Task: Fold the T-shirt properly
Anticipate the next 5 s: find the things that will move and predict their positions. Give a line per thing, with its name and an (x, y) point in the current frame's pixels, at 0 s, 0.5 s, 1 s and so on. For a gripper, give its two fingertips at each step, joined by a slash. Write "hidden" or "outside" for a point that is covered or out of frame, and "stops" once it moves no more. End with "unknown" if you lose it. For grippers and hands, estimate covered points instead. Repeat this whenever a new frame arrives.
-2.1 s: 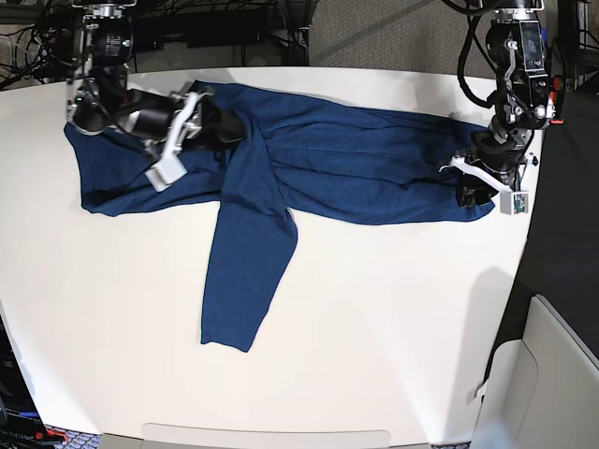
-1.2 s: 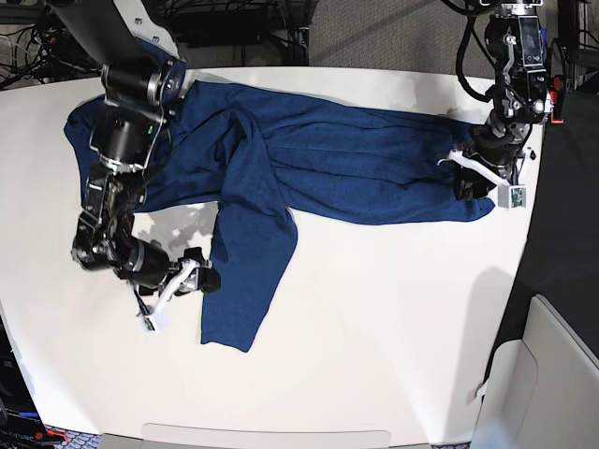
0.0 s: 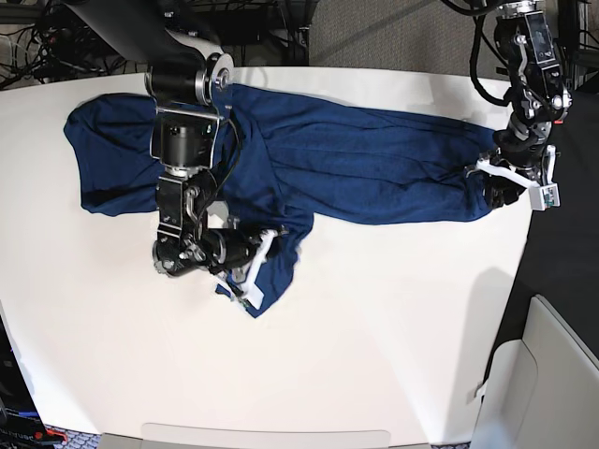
navy blue long-sleeved shirt: (268, 166) (271, 157) (271, 155) (271, 155) (271, 155) (271, 155) (270, 155) (269, 154) (269, 154) (273, 152) (244, 150)
robot's left gripper: (502, 202)/(488, 205) (501, 200)/(487, 203) (501, 195)/(487, 198) (501, 194)/(487, 197) (515, 188)/(491, 192) (498, 181)/(474, 185) (493, 169)/(471, 174) (470, 165)/(452, 162) (471, 162)/(468, 162) (454, 182)/(451, 181) (354, 174)/(351, 173)
robot's right gripper: (274, 239)/(273, 240) (380, 196)/(379, 197) (420, 152)/(419, 153) (428, 151)/(420, 174) (308, 212)/(293, 230) (242, 189)/(225, 206) (226, 186)/(209, 202) (225, 187)/(208, 202) (197, 184)/(178, 197) (158, 180)/(139, 190) (156, 179)/(137, 189)

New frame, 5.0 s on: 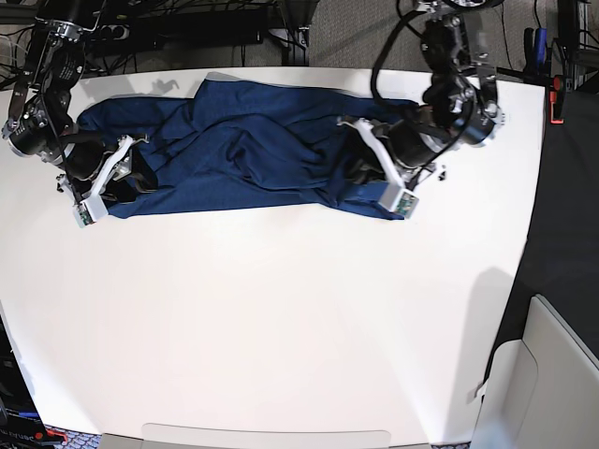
navy blue long-sleeved shirt: (244, 150) (229, 150) (227, 150) (229, 150) (229, 150) (229, 150) (229, 150) (230, 150) (235, 149) (248, 146) (261, 144)
robot's left gripper: (354, 174)/(351, 173) (268, 183)/(265, 180) (259, 174)/(251, 169) (354, 203)/(327, 189) (375, 164)/(351, 151) (370, 143)/(347, 132) (358, 138)/(344, 132) (364, 138)/(350, 131) stops
robot's right gripper: (156, 179)/(137, 189) (155, 185)/(136, 195) (155, 187)/(136, 197) (149, 179)/(130, 189) (71, 173)/(51, 179) (73, 141)/(55, 144) (90, 152)/(62, 158) (119, 168)/(84, 174) (145, 155)/(119, 162) (175, 149)/(161, 153) (185, 145)/(181, 146)

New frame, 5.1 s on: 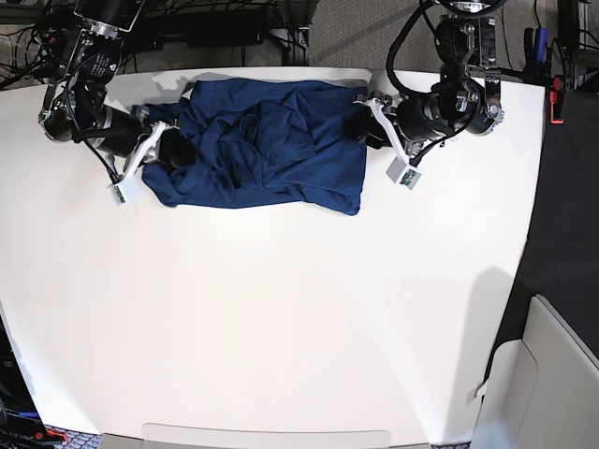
navy blue long-sleeved shirt: (263, 144) (305, 150) (309, 147) (312, 144) stops
robot's left gripper: (364, 138)/(350, 131) (364, 138)/(349, 131) (364, 138)/(349, 131) (365, 137)/(350, 130) (395, 157)/(379, 150) (331, 138)/(316, 128) (332, 140)/(316, 132) (345, 137)/(344, 137) (387, 115)/(385, 115) (378, 144)/(369, 141) (338, 145)/(329, 140)
robot's right gripper: (192, 152)/(189, 154) (304, 168)/(301, 170) (336, 156)/(333, 158) (380, 152)/(368, 168) (240, 196)/(224, 206) (204, 180)/(188, 189) (248, 166)/(232, 180) (244, 168)/(228, 180) (245, 172)/(229, 185) (251, 169)/(235, 181) (246, 171)/(230, 183)

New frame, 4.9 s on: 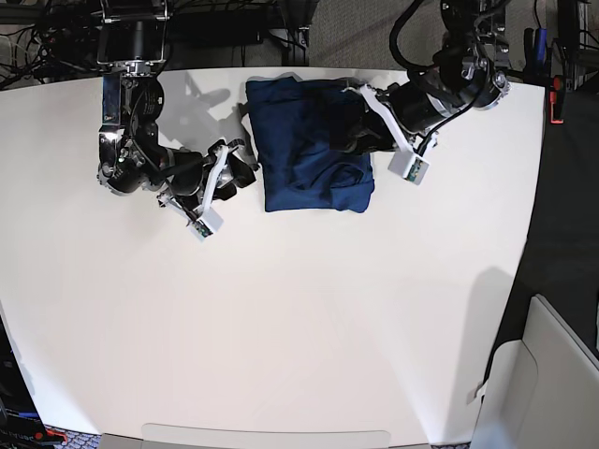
navy blue long-sleeved shirt: (314, 144) (314, 144) (314, 144) (314, 144) (314, 144) (324, 140) (336, 135) (342, 137) (347, 141) (357, 143) (373, 138)
robot's left gripper: (345, 149)/(335, 144) (329, 158)/(318, 151) (316, 149)/(301, 137) (311, 146)/(304, 140) (329, 125)/(327, 124) (387, 127)/(385, 126) (387, 88)/(385, 88) (388, 131)/(387, 130) (390, 143)/(388, 142) (420, 126)/(418, 126) (430, 120)/(428, 119)
robot's right gripper: (250, 172)/(235, 183) (252, 171)/(237, 183) (253, 171)/(237, 183) (253, 172)/(237, 183) (252, 172)/(236, 184) (251, 172)/(236, 184) (271, 194)/(255, 206) (345, 190)/(333, 208) (347, 178)/(336, 197) (361, 177)/(350, 196) (378, 164)/(369, 184)

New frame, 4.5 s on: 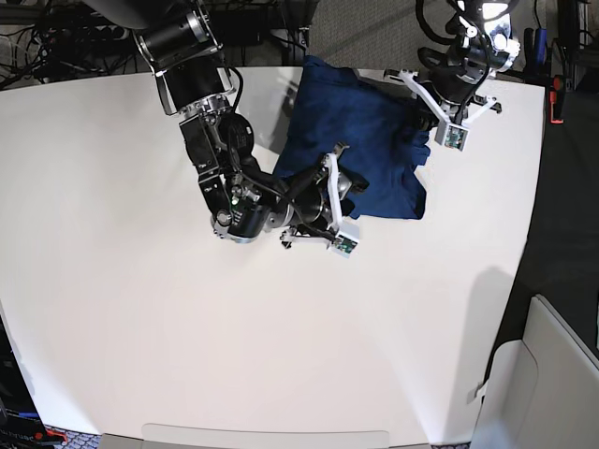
navy blue long-sleeved shirt: (356, 143) (372, 139) (386, 135) (383, 136) (399, 136) (416, 135) (405, 140) (360, 158) (315, 177) (311, 179) (304, 187)
robot's left gripper: (419, 123)/(418, 123) (426, 120)/(424, 119) (465, 123)/(463, 123) (435, 144)/(434, 144) (487, 132)/(485, 133) (480, 137)/(461, 137) (510, 101)/(498, 103) (434, 127)/(422, 126) (364, 165)/(352, 162) (426, 198)/(413, 196) (472, 164)/(459, 165)
robot's right gripper: (357, 180)/(346, 198) (380, 168)/(370, 188) (365, 154)/(356, 173) (373, 170)/(364, 192) (367, 157)/(359, 178) (372, 155)/(363, 176) (380, 165)/(371, 186) (314, 196)/(299, 211) (299, 191)/(285, 206) (351, 153)/(340, 172) (342, 159)/(330, 175)

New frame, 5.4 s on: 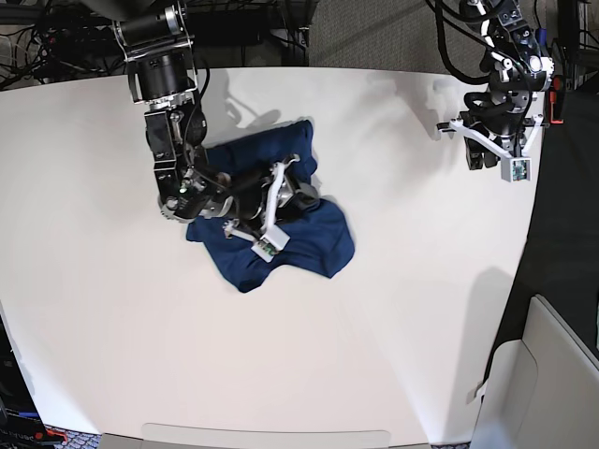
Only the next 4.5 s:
navy blue long-sleeved shirt: (270, 208) (222, 222) (196, 231) (183, 232) (178, 227) (173, 224) stops
robot's left gripper: (483, 163)/(471, 164) (483, 163)/(471, 164) (490, 158)/(478, 159) (490, 154)/(477, 155) (490, 127)/(478, 127) (512, 79)/(504, 81) (496, 8)/(495, 8) outside outside (351, 12)/(350, 12)
robot's right gripper: (304, 191)/(290, 204) (257, 208)/(243, 220) (230, 220)/(215, 231) (222, 217)/(206, 229) (240, 143)/(222, 158) (215, 99)/(209, 104) outside outside (208, 9)/(203, 10) (223, 25)/(218, 26)

